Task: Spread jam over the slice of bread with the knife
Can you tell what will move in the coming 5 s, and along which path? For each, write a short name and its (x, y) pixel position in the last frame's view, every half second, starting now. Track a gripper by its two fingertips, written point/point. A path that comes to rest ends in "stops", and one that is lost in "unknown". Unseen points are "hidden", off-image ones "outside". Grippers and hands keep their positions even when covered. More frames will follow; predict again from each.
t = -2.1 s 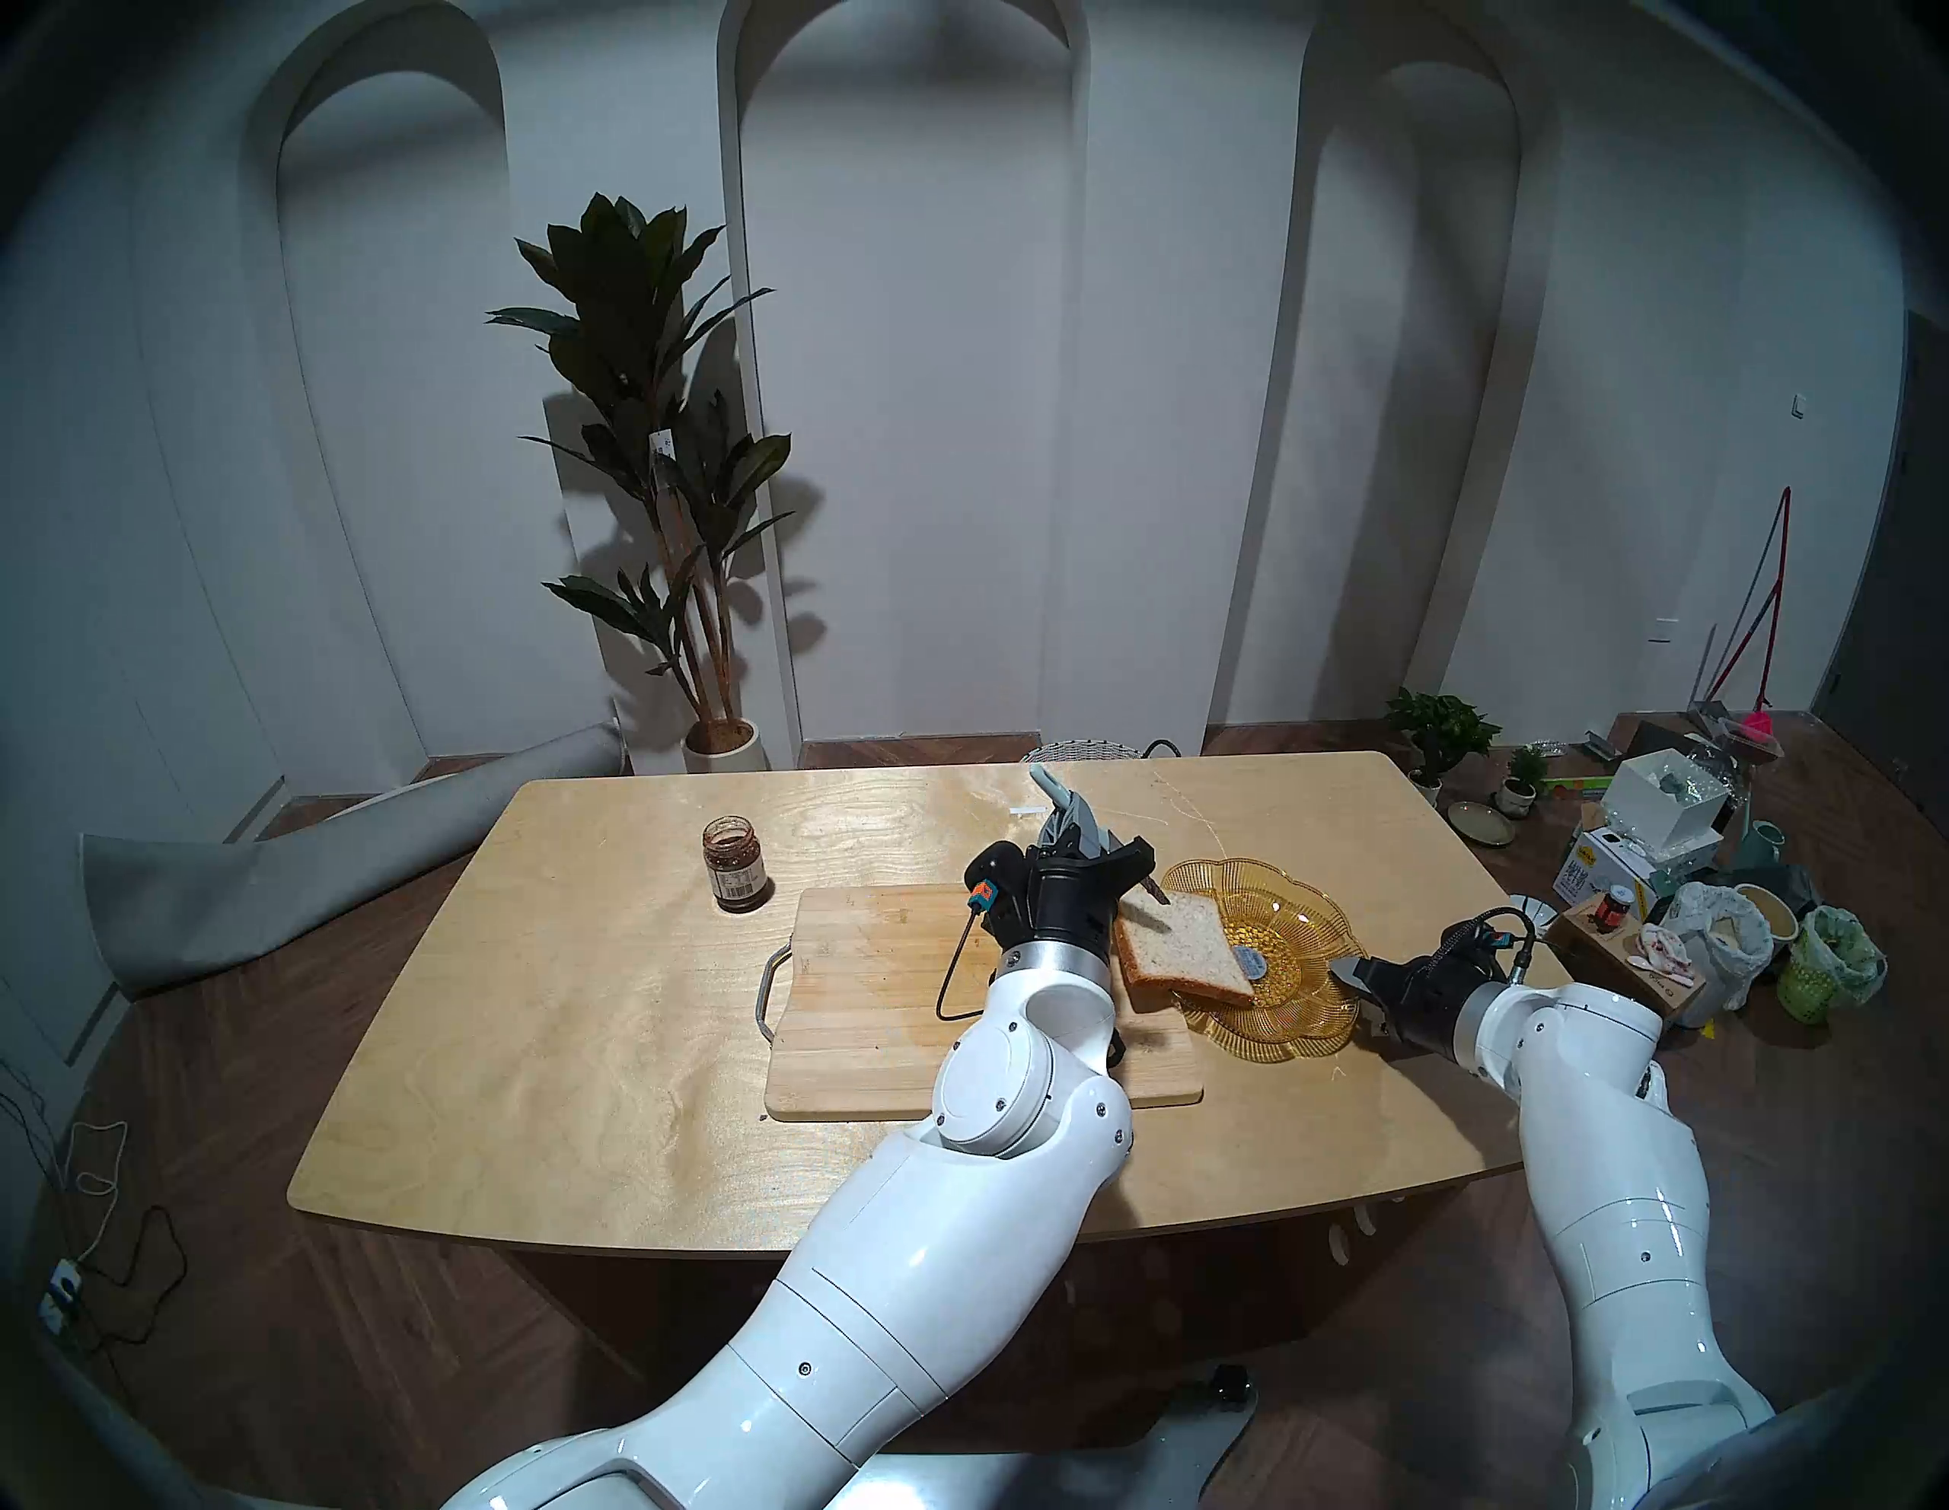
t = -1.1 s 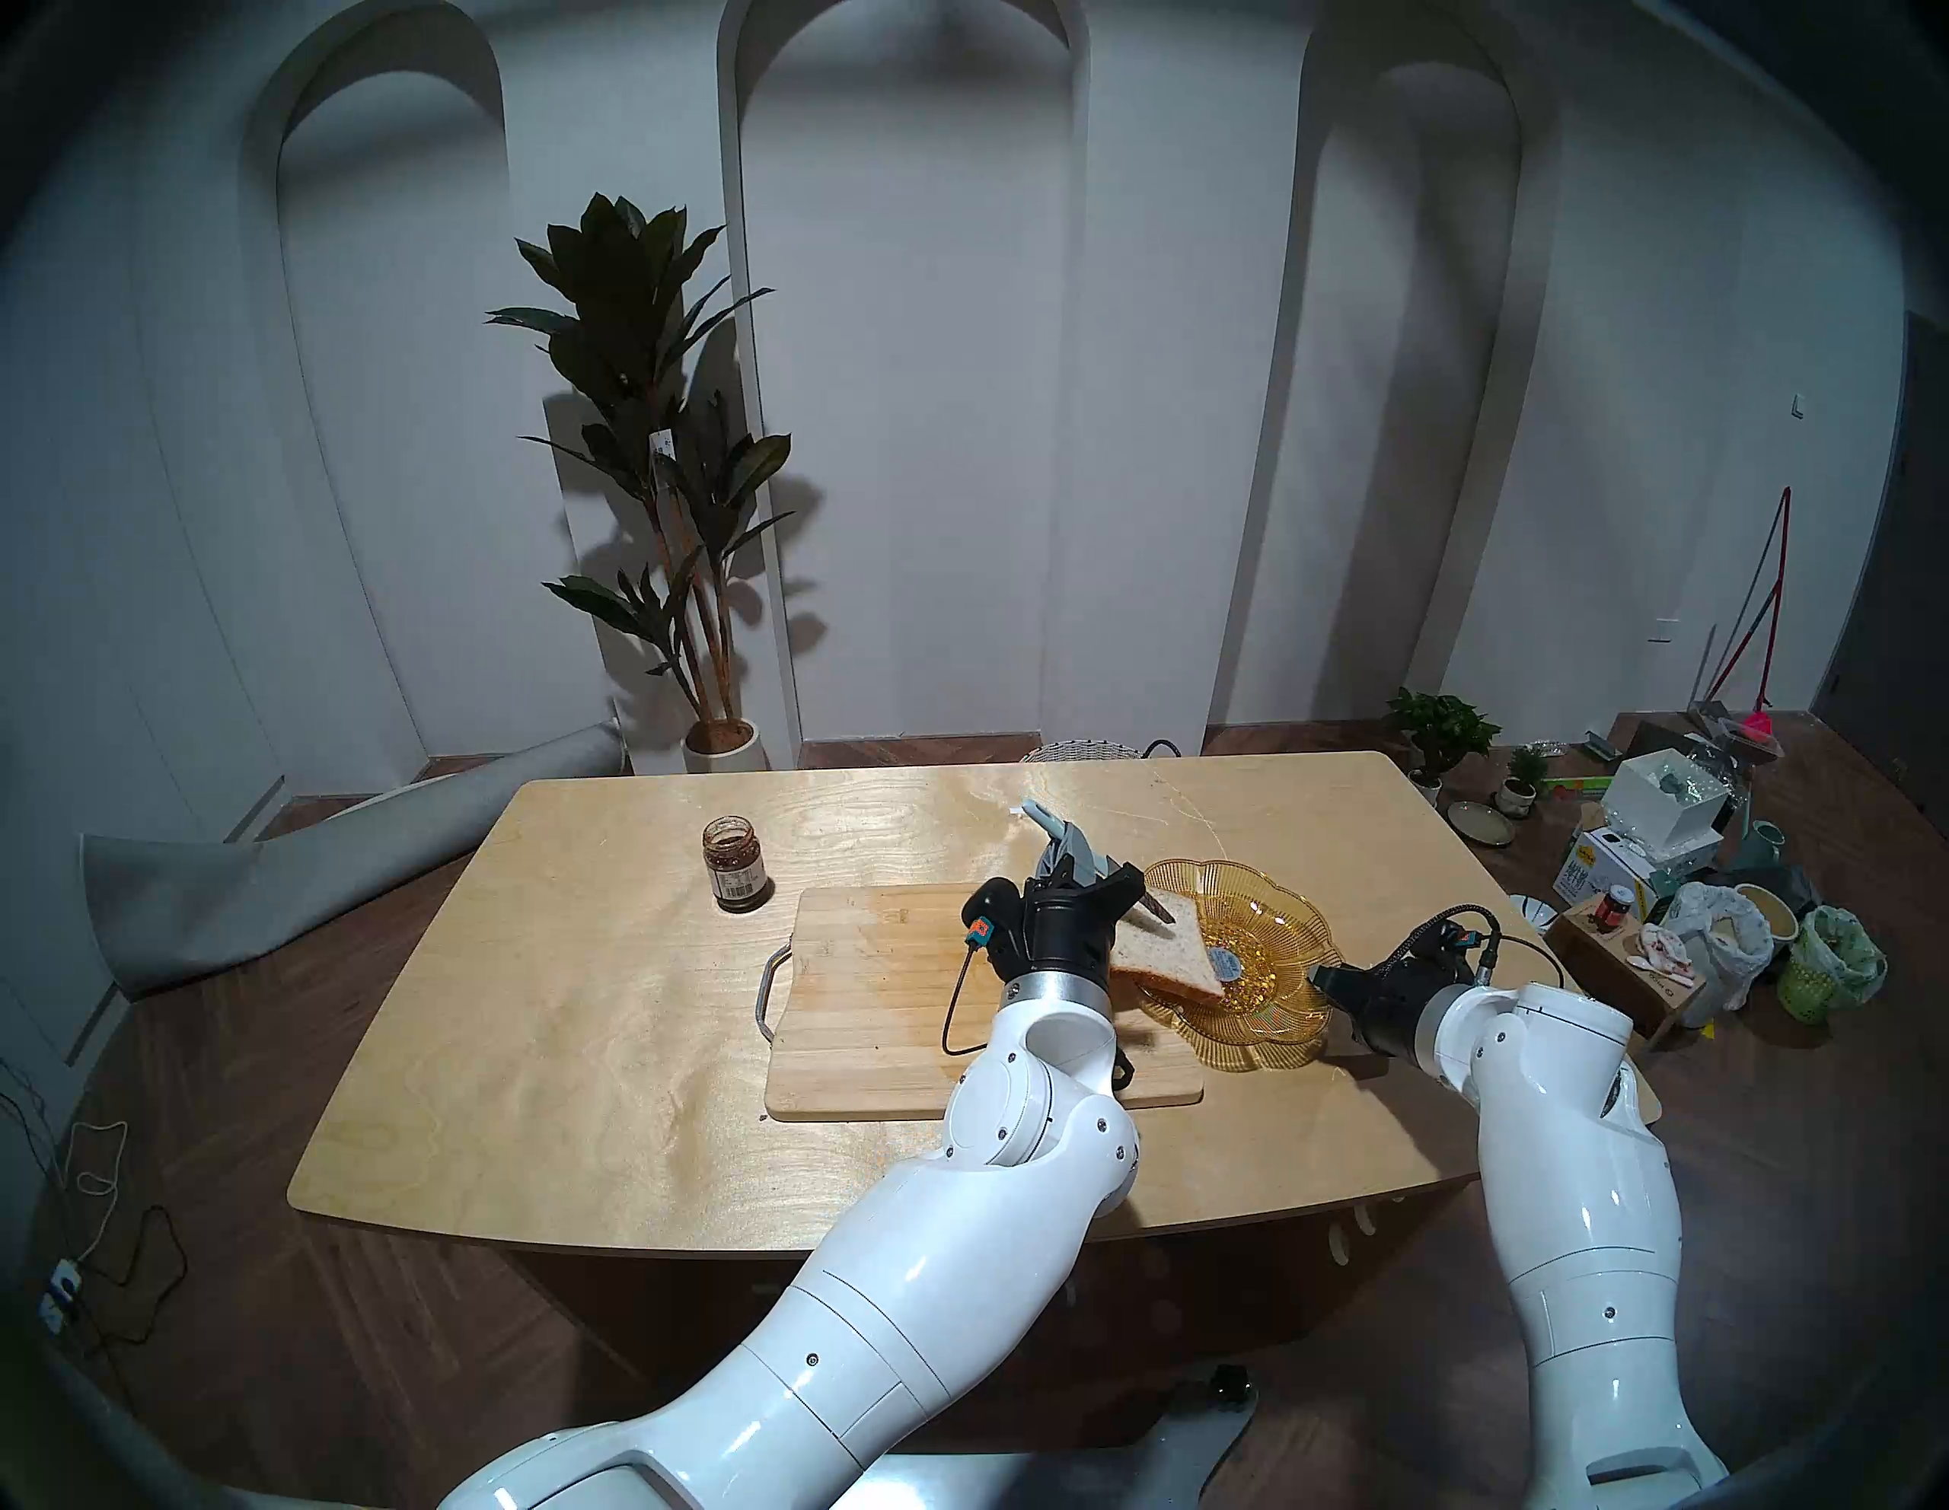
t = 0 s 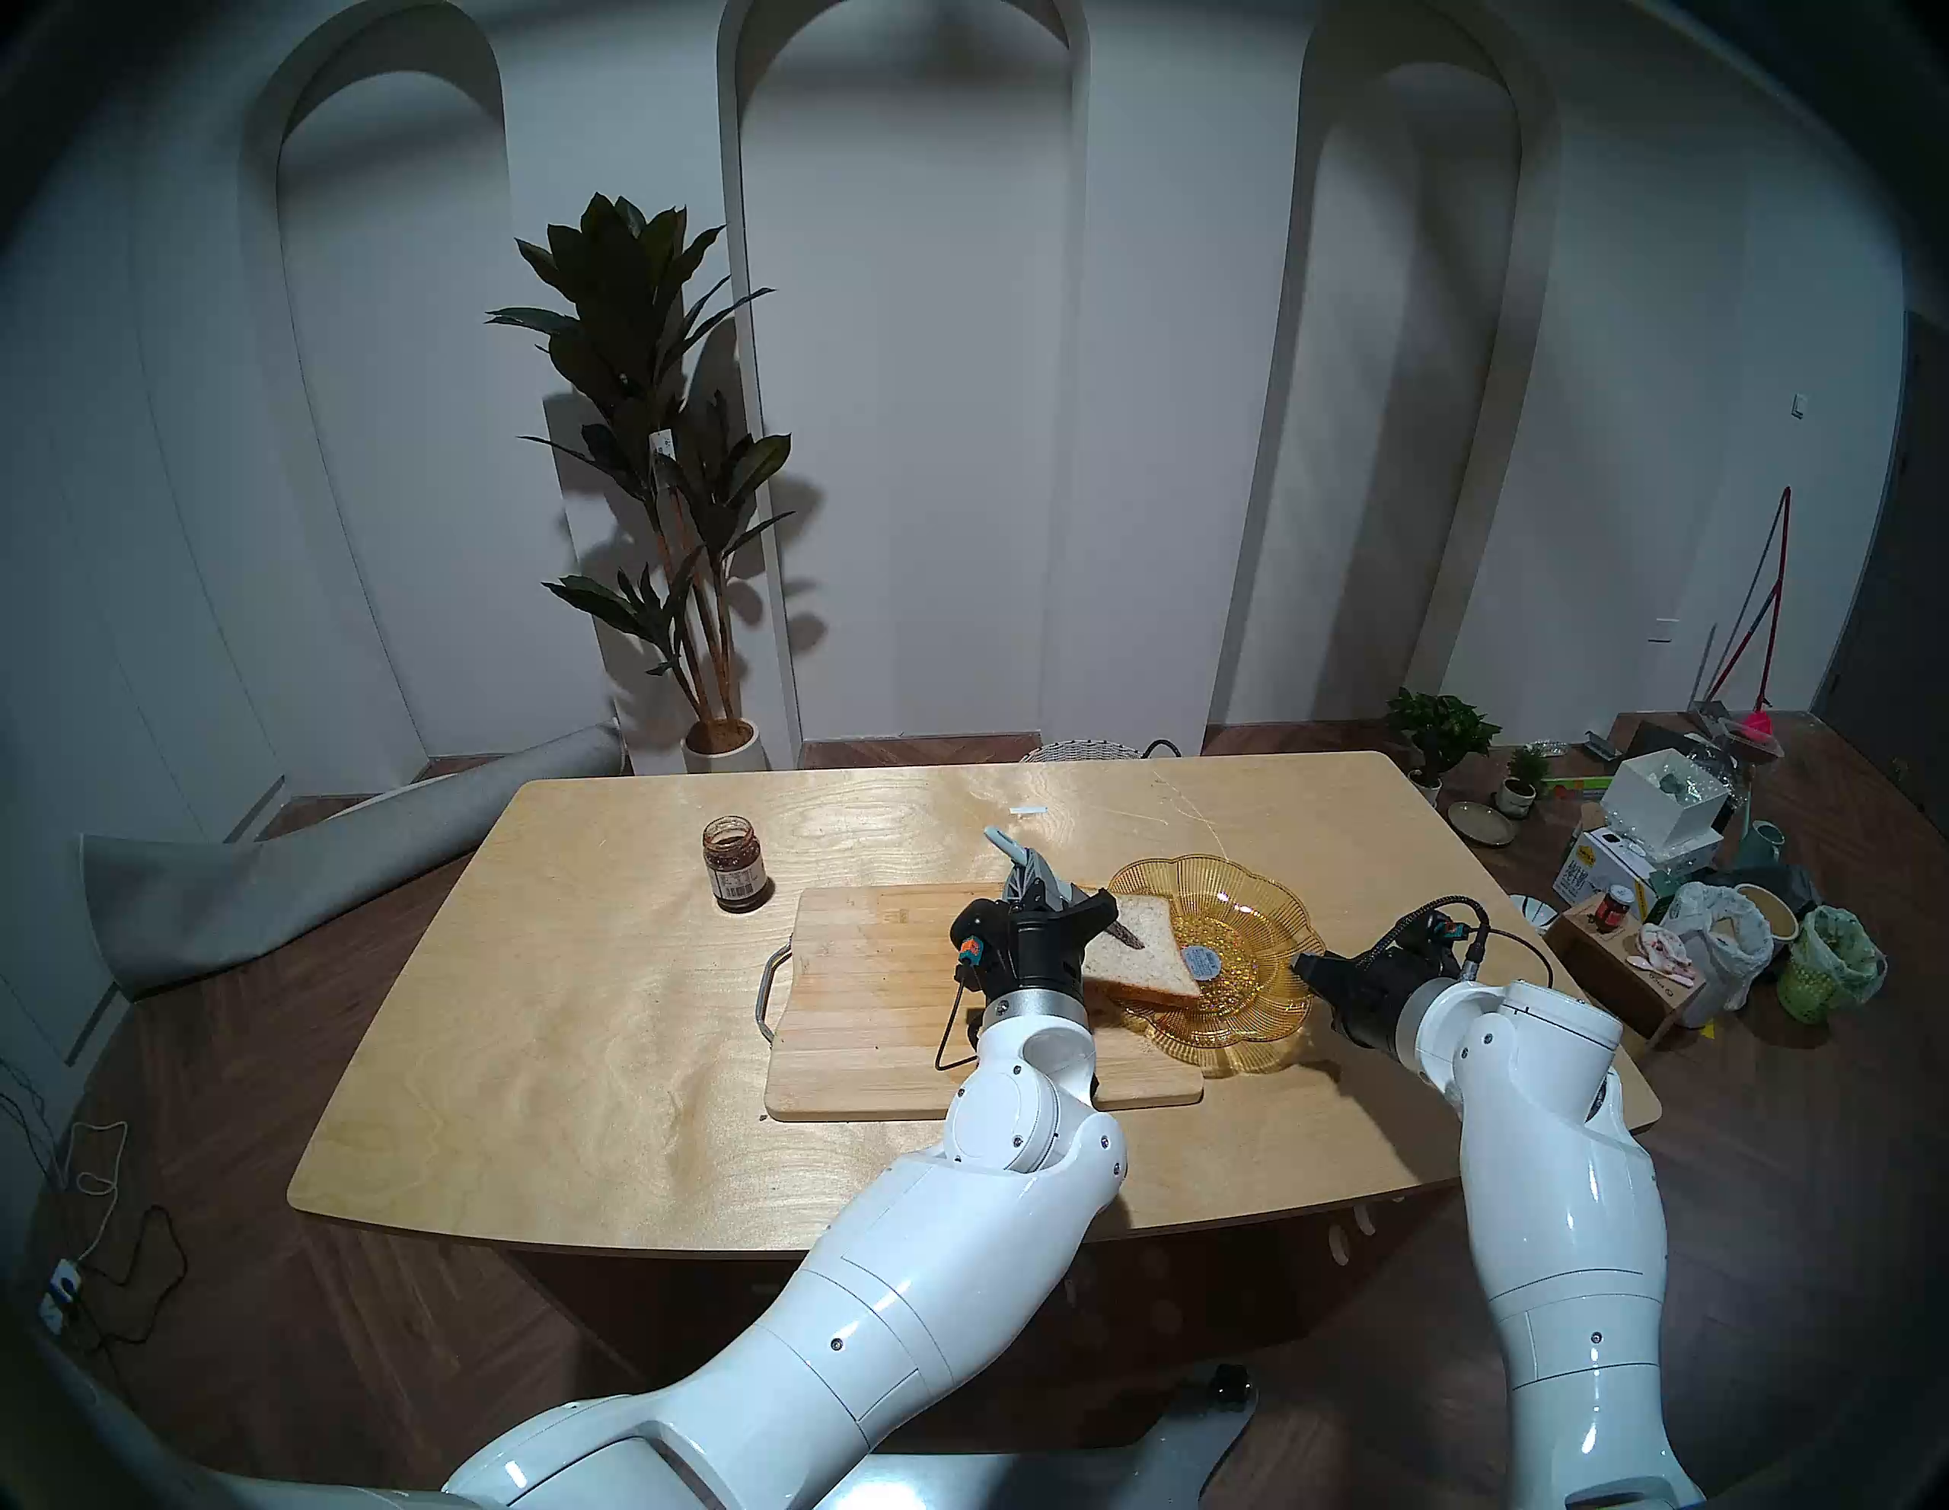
knife with light blue handle: (1063, 889) (1038, 898) (1026, 898) (1013, 902) (993, 901) (965, 893) (966, 878) (984, 865) (976, 838) (952, 798) (929, 758)
robot's left gripper: (1030, 854)/(1032, 853) (994, 866)/(996, 865) (978, 867)/(980, 866) (959, 878)/(961, 877) (947, 880)/(949, 879) (920, 868)/(922, 867) (934, 850)/(936, 849) (954, 825)/(955, 824) (942, 770)/(944, 768) (903, 713)/(905, 712) (893, 723)/(896, 721)

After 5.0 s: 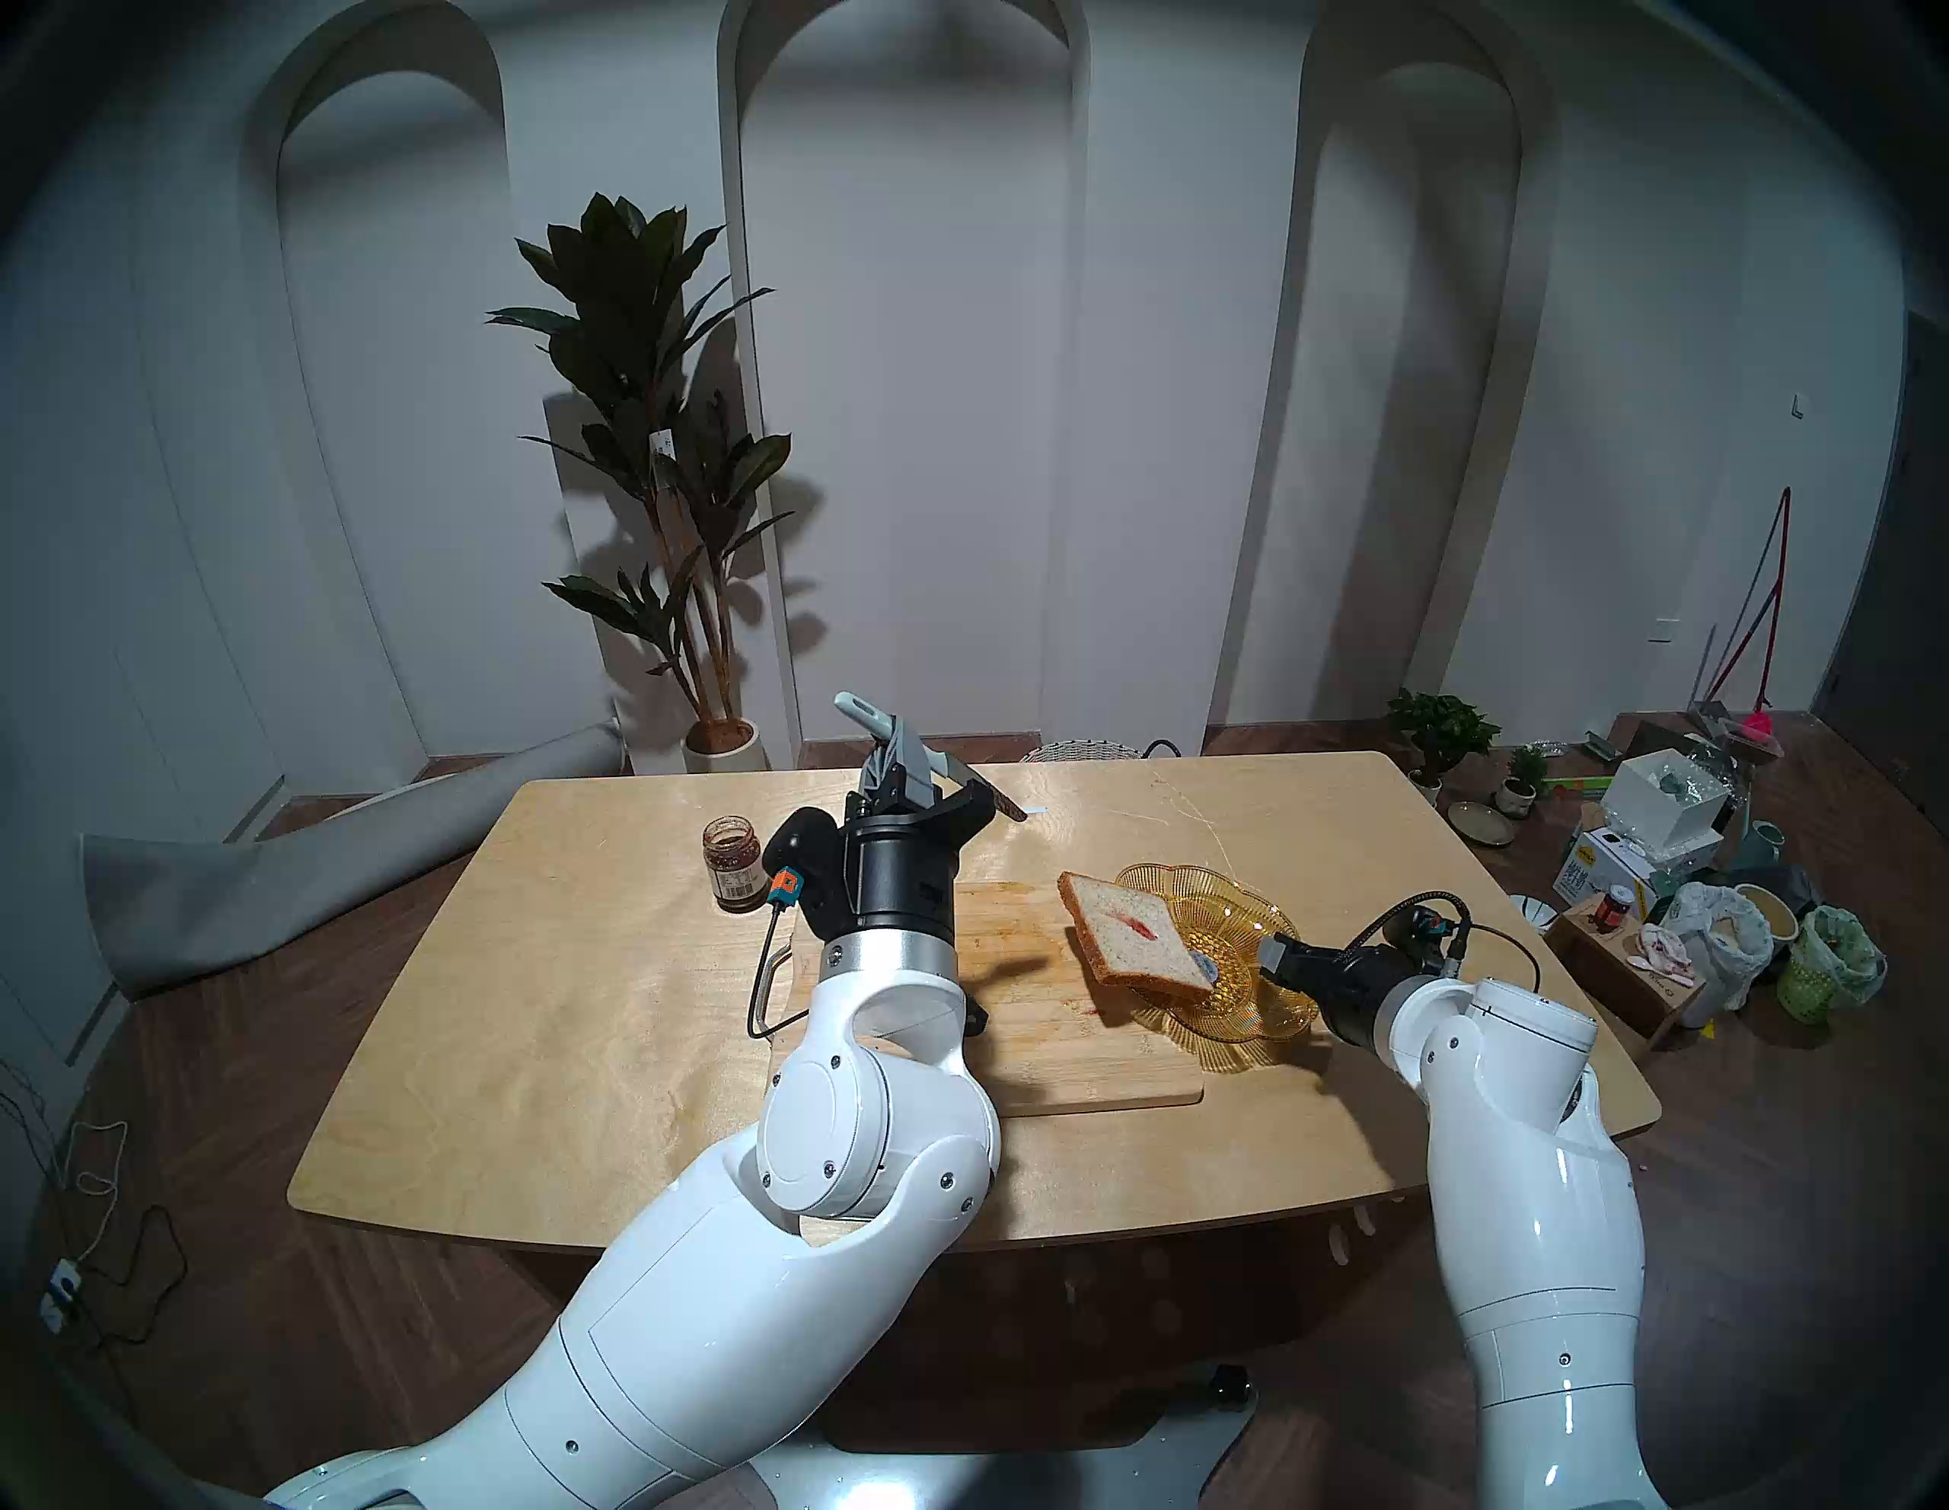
knife with light blue handle: (929, 758) (867, 759) (755, 793) (671, 869) (657, 924) (687, 916) (727, 919) (754, 916) (764, 907) (774, 910) (761, 922)
robot's left gripper: (893, 723)/(896, 721) (848, 716)/(850, 714) (734, 753)/(736, 752) (618, 862)/(620, 860) (614, 911)/(615, 910) (642, 887)/(643, 885) (687, 901)/(687, 899) (713, 901)/(713, 900) (719, 887)/(719, 885) (731, 889)/(732, 887) (718, 903)/(718, 901)
robot's right gripper: (1331, 972)/(1262, 944) (1357, 888)/(1282, 866) (1313, 826)/(1227, 817) (1301, 805)/(1210, 806) (1292, 798)/(1199, 807) (1302, 825)/(1211, 837) (1311, 828)/(1221, 840) (1325, 816)/(1234, 827) (1324, 819)/(1233, 828) (1314, 823)/(1224, 832) (1303, 818)/(1212, 826)

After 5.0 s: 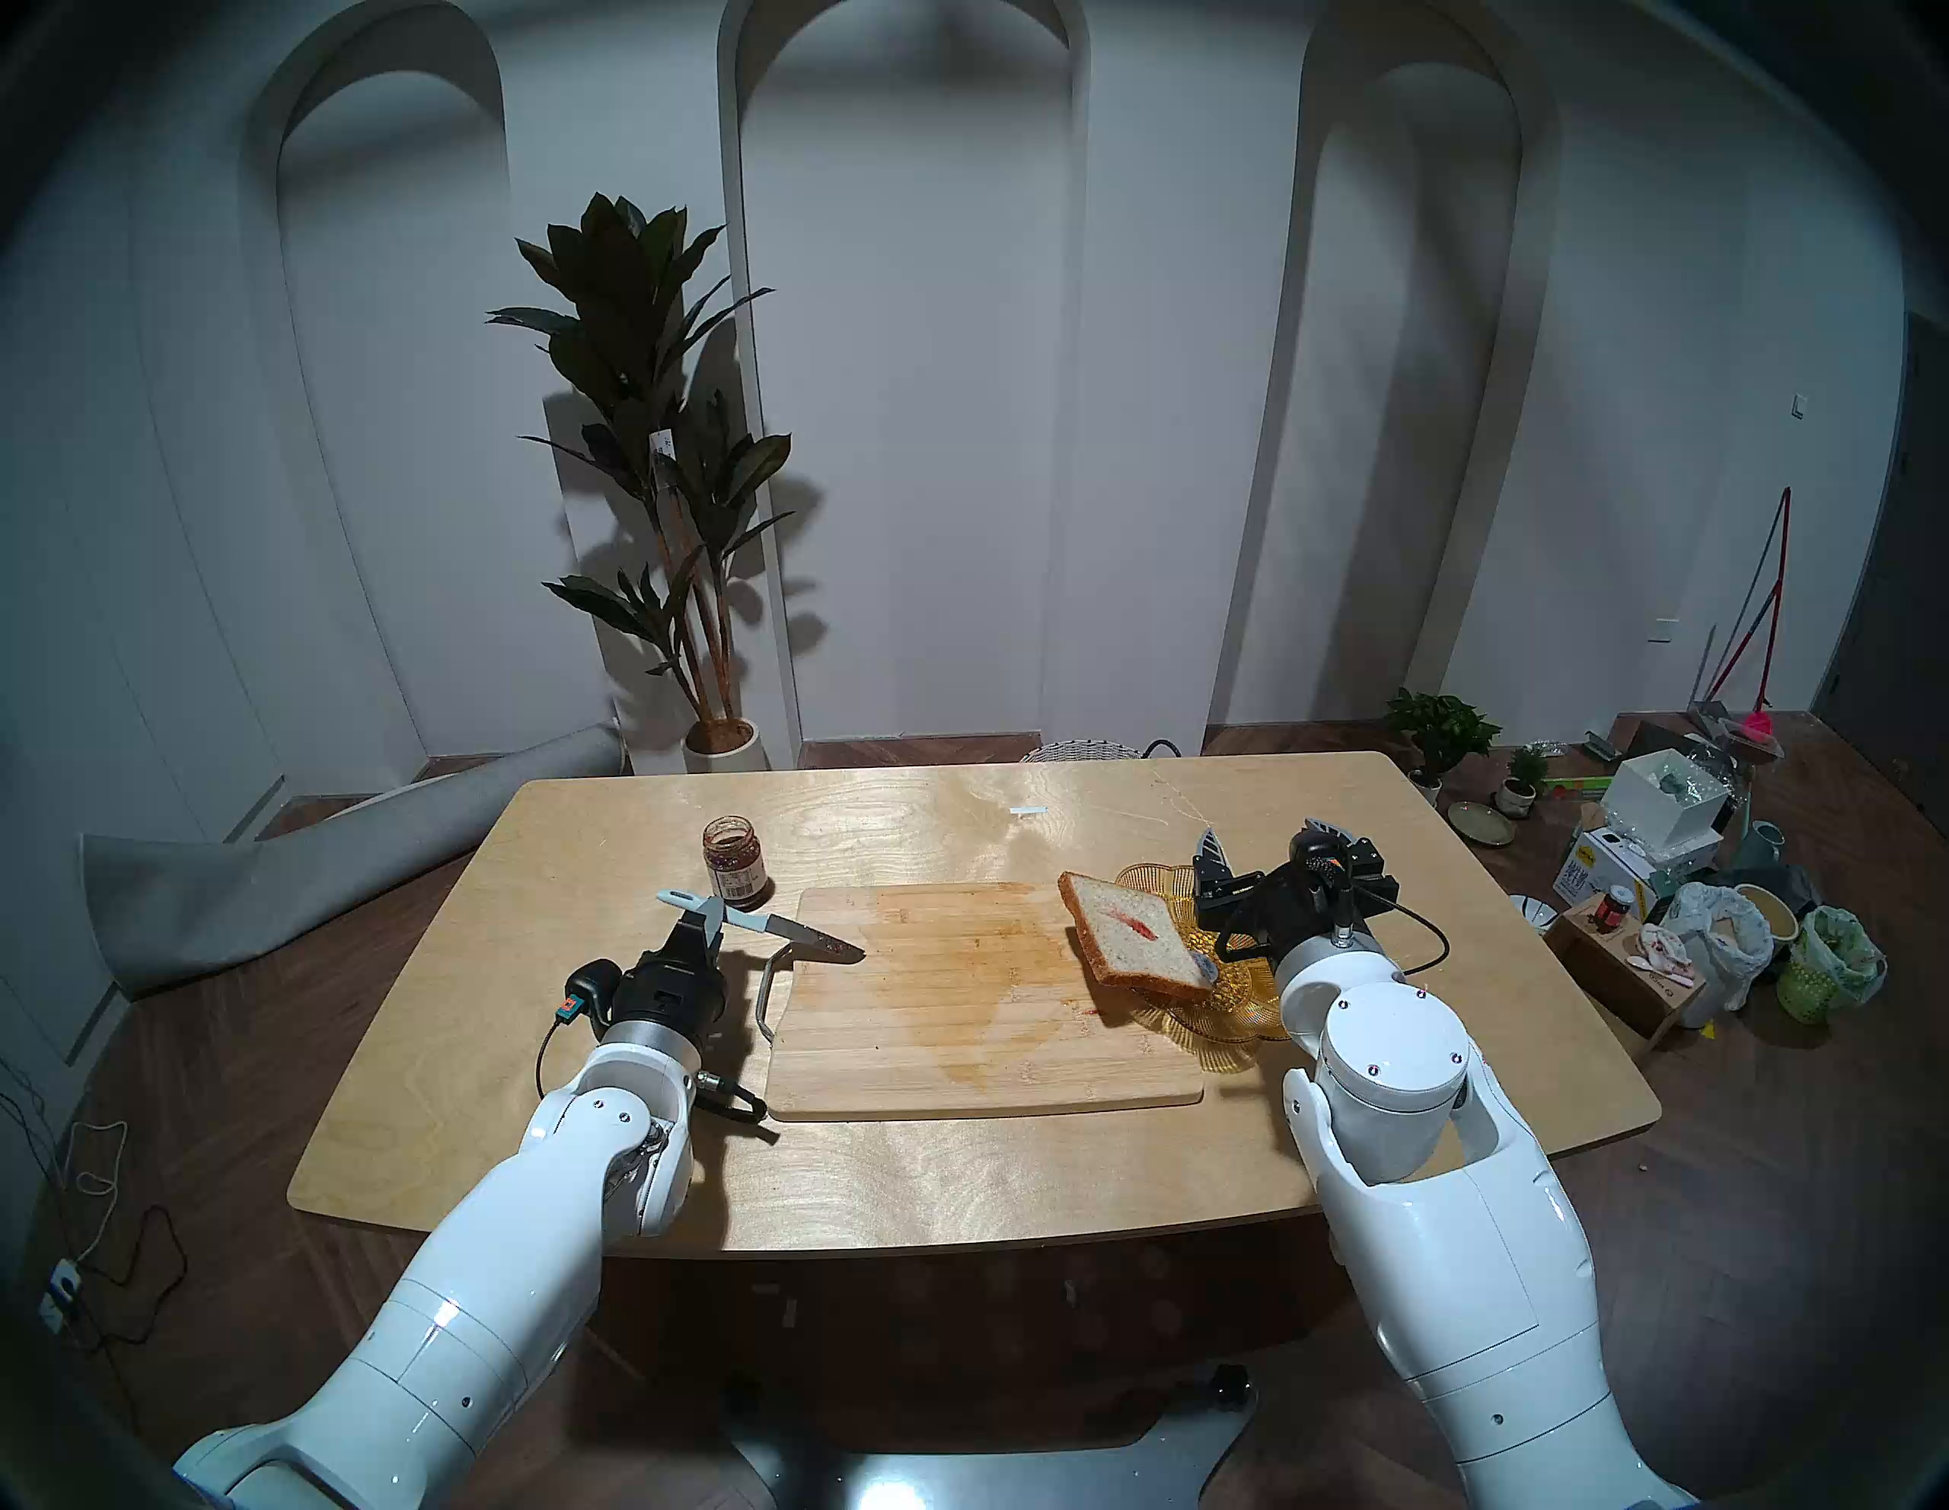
knife with light blue handle: (761, 922) (764, 925) (767, 931) (770, 937) (775, 940) (780, 941) (783, 944) (786, 944) (786, 944) (789, 956) (810, 960)
robot's left gripper: (718, 903)/(718, 901) (722, 908)/(722, 906) (717, 911)/(718, 909) (727, 924)/(728, 922) (732, 928)/(732, 926) (738, 931)/(738, 929) (740, 932)/(741, 930) (740, 939)/(745, 924) (741, 944)/(748, 920) (742, 958)/(761, 903) (776, 962)/(796, 905)

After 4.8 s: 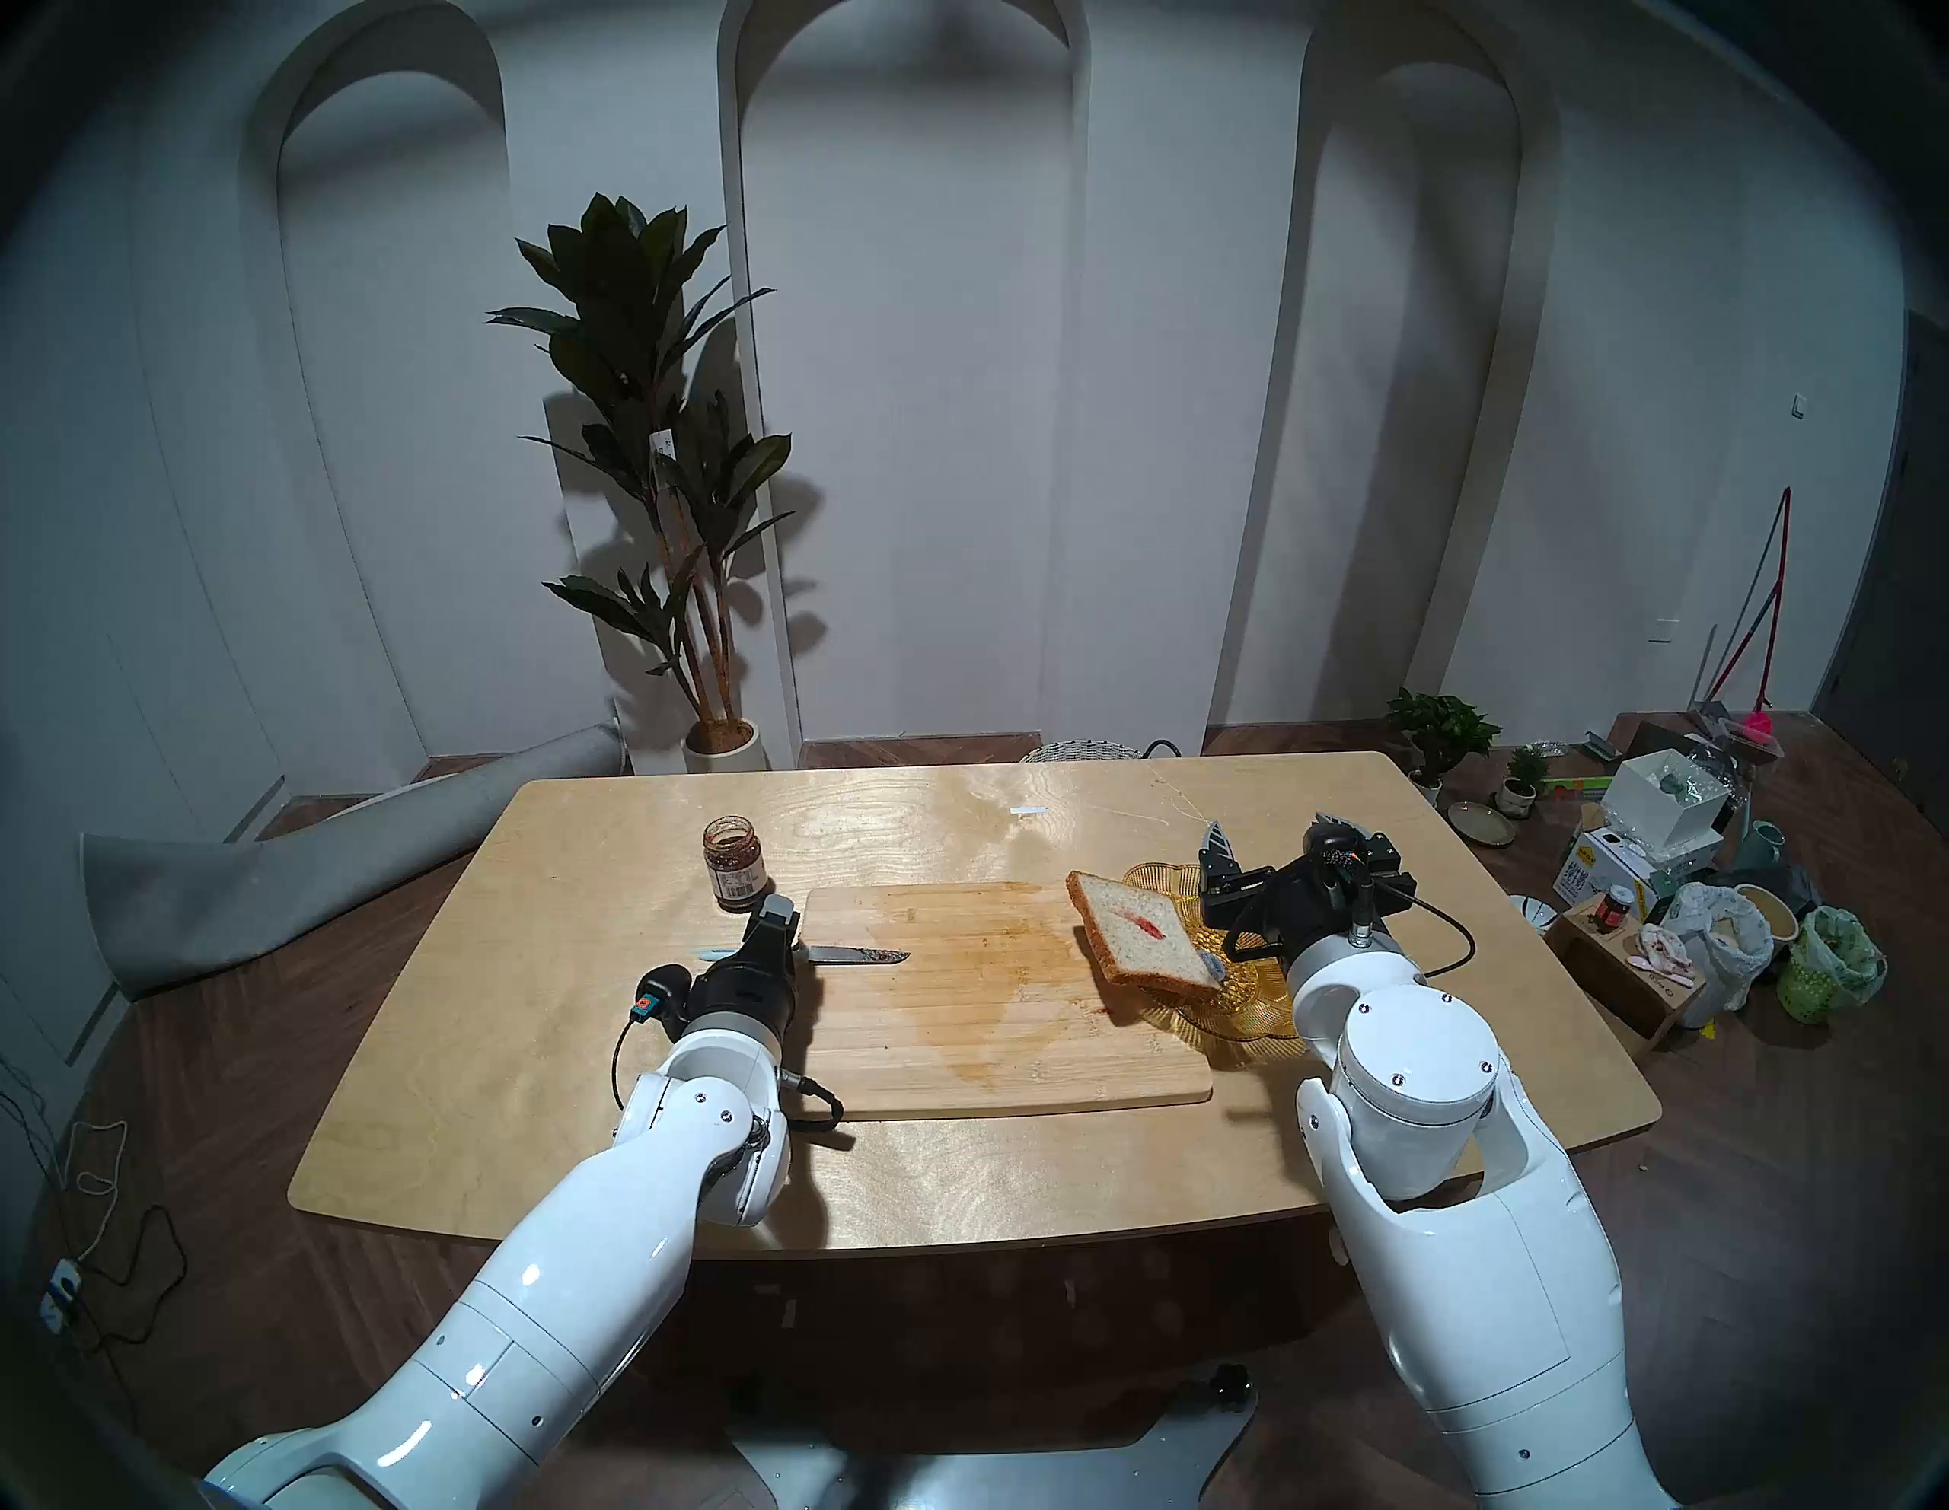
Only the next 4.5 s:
robot's left gripper: (765, 956)/(784, 901) (780, 980)/(807, 921) (747, 1015)/(784, 948) (670, 938)/(723, 868) (602, 846)/(691, 815) (600, 808)/(703, 820) (596, 782)/(696, 794) (589, 801)/(682, 811) stops
robot's right gripper: (1315, 813)/(1219, 820) (1323, 811)/(1227, 817) (1317, 808)/(1223, 813) (1312, 812)/(1219, 817) (1288, 825)/(1198, 840) (1289, 847)/(1205, 866) stops

